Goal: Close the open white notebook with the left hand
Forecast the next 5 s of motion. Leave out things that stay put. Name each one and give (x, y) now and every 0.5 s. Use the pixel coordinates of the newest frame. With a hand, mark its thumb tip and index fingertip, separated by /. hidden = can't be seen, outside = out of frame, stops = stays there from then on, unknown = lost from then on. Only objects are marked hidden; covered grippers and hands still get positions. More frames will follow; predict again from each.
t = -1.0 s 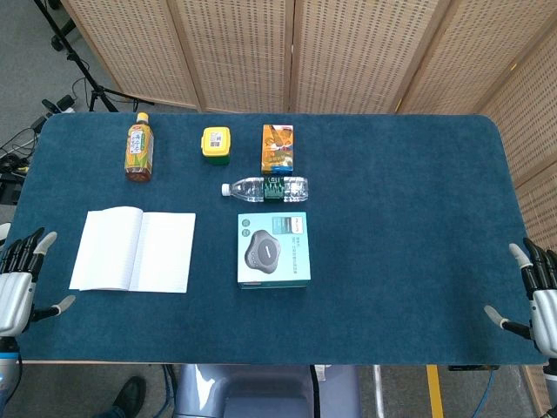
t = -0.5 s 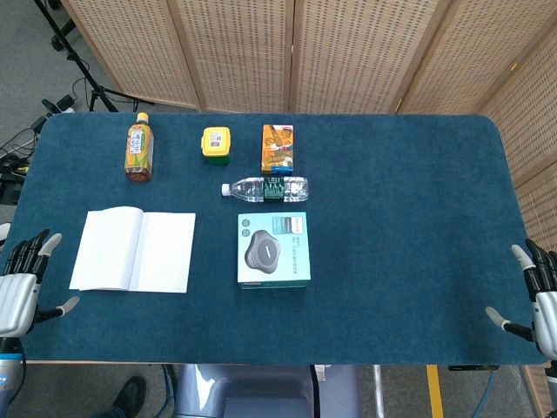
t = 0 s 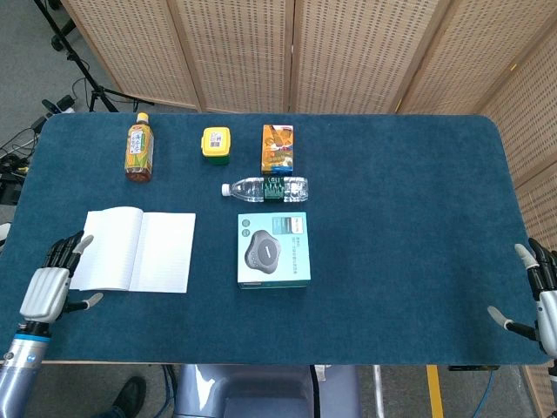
white notebook: (134, 250) (134, 250) (134, 250) (134, 250) (134, 250) (133, 250) (132, 249) (125, 240) (147, 238) (161, 244) (170, 248)
left robot hand: (102, 294)/(92, 236) (113, 295)/(105, 240) (110, 292)/(102, 238) (110, 290)/(101, 237) (110, 289)/(102, 237) (109, 288)/(101, 236) (104, 286)/(99, 234) (94, 270)/(101, 231) (124, 269)/(146, 249) (152, 276)/(178, 271) (169, 279)/(201, 274)

